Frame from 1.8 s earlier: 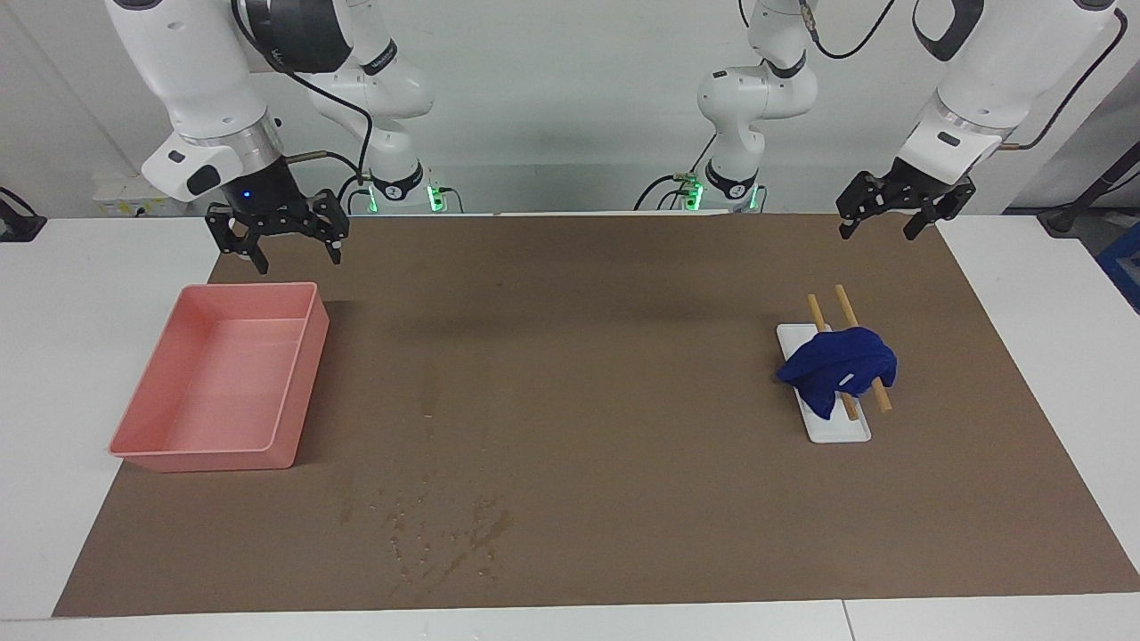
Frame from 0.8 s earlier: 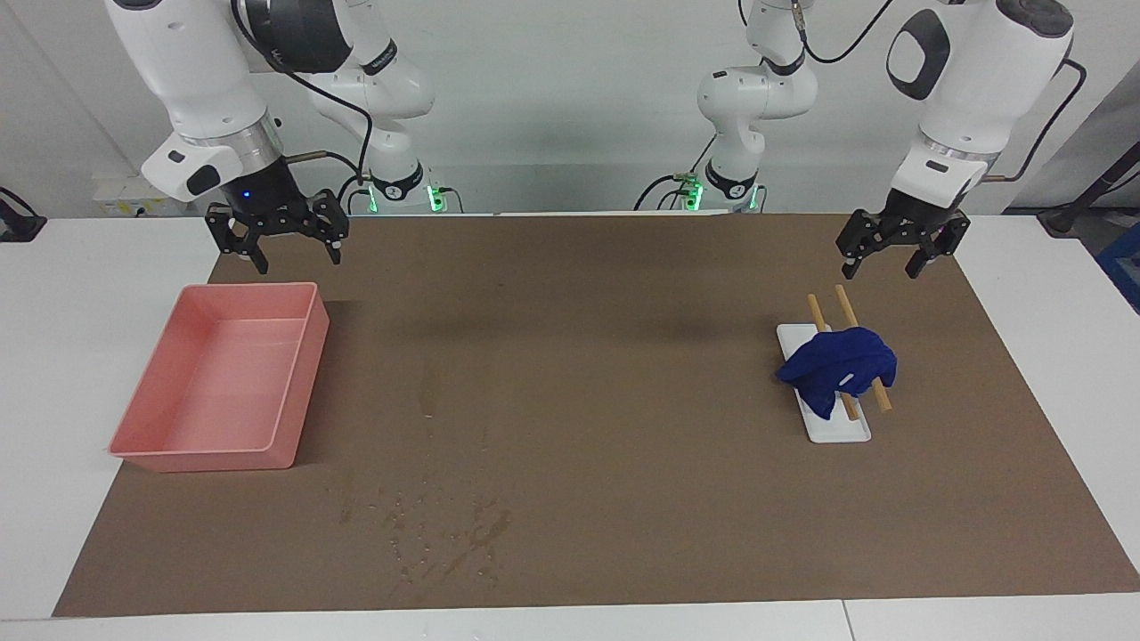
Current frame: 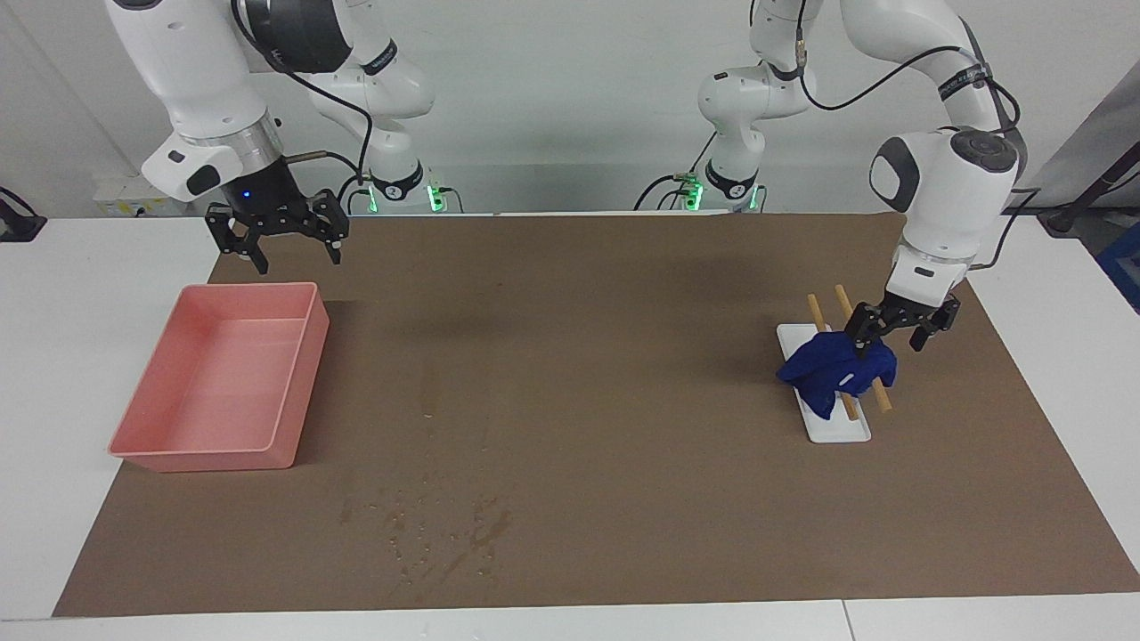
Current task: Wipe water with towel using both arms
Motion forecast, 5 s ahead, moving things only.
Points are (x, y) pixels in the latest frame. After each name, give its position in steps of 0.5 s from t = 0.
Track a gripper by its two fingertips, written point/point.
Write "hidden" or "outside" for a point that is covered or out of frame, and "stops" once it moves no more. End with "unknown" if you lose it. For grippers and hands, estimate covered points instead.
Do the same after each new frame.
blue towel: (837, 367) (836, 368) (835, 369) (839, 362) (781, 343) (670, 323) (575, 330) (539, 320) (514, 309) (505, 304) (500, 304)
robot's left gripper: (860, 359)/(911, 349) (854, 364)/(888, 356) (862, 362)/(881, 357) (871, 354)/(882, 351) (835, 332)/(840, 328) (700, 312)/(699, 304) (602, 316)/(598, 308) (565, 301)/(560, 293) (539, 288)/(534, 280) (527, 281)/(522, 274) (526, 282)/(520, 273)
robot's right gripper: (268, 268)/(335, 260) (268, 268)/(335, 260) (268, 268)/(335, 260) (268, 268)/(335, 260) (268, 268)/(335, 260) (300, 268)/(361, 262) (394, 253)/(435, 259) (460, 262)/(475, 282) (507, 276)/(520, 298) (505, 282)/(519, 297) (506, 290)/(512, 293)

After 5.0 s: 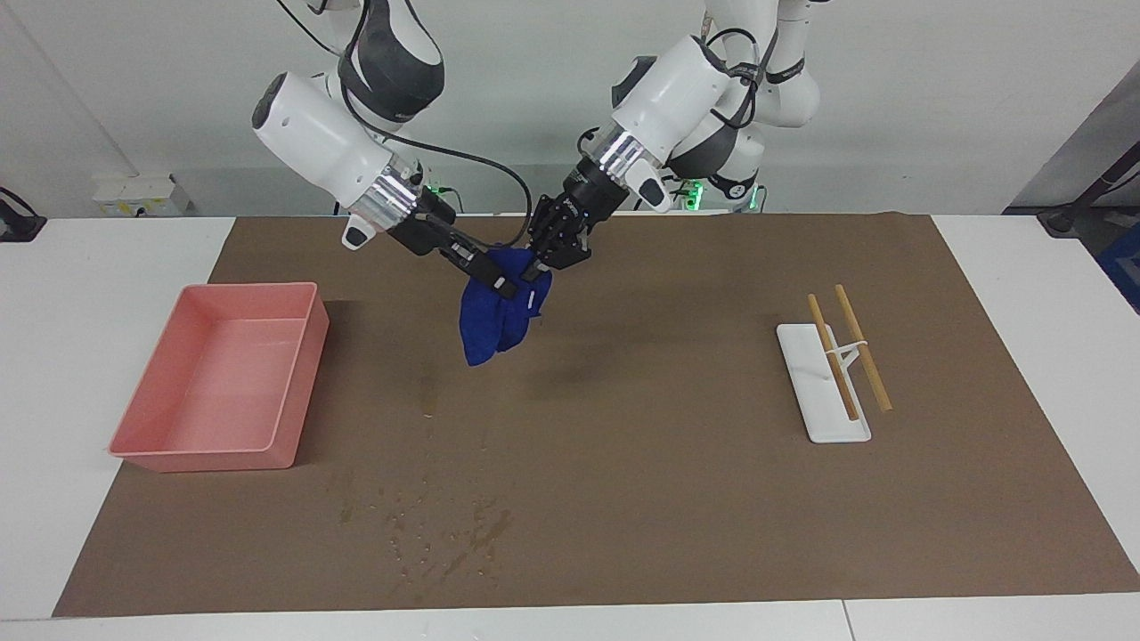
blue towel: (501, 304) (489, 303) (470, 309) (441, 342) (435, 391) (424, 430) (424, 452) (418, 469) (404, 461) (373, 430) (205, 371)
robot's left gripper: (525, 282)/(520, 273) (577, 310)/(558, 282) (671, 345)/(671, 319) (701, 323)/(743, 306) (779, 290)/(836, 286) (824, 251)/(885, 251) (814, 256)/(873, 256) (817, 255)/(876, 254) (825, 253)/(883, 252) (830, 248)/(888, 247) (834, 223)/(893, 222)
robot's right gripper: (506, 290)/(512, 294) (498, 288)/(506, 290) (443, 298)/(454, 295) (440, 341)/(450, 338) (425, 383)/(435, 380) (419, 416)/(430, 413) (418, 442)/(429, 438) (410, 457)/(422, 453) (398, 450)/(410, 446) (349, 384)/(363, 380) (181, 347)/(198, 342)

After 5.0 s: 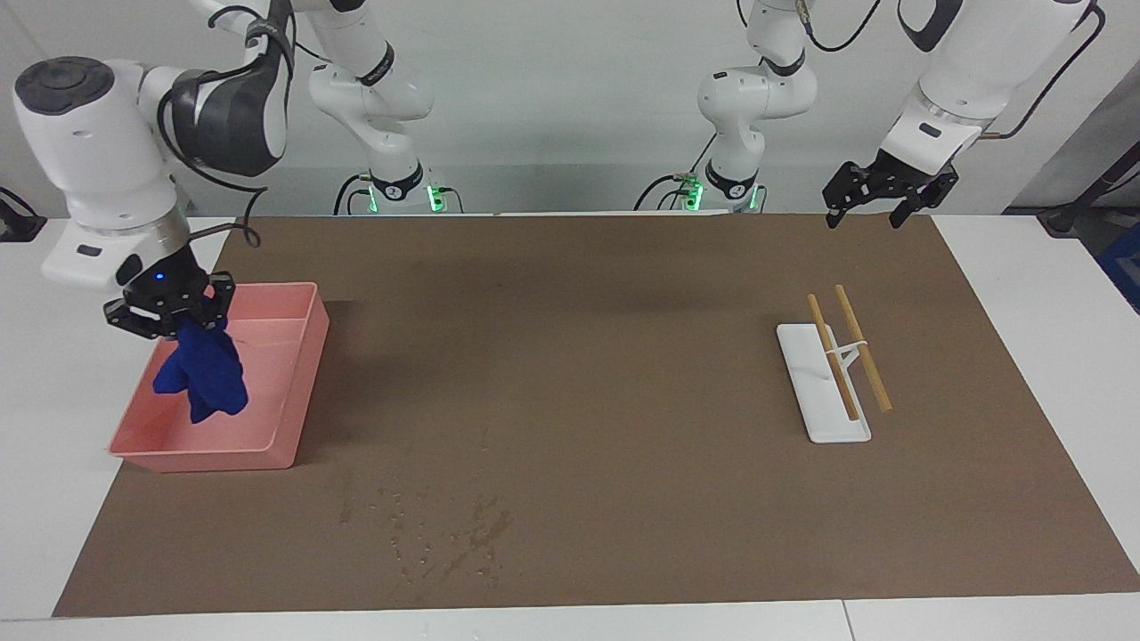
blue towel: (203, 370) (230, 384) (258, 399) stops
robot's right gripper: (188, 345)/(205, 340) (216, 371)/(232, 365) (210, 325)/(275, 303) (282, 246)/(350, 228) (289, 238)/(357, 221) (287, 245)/(355, 229) (280, 249)/(349, 233) (275, 248)/(345, 233) (273, 249)/(343, 234) (259, 248)/(330, 238) (246, 249)/(314, 239)

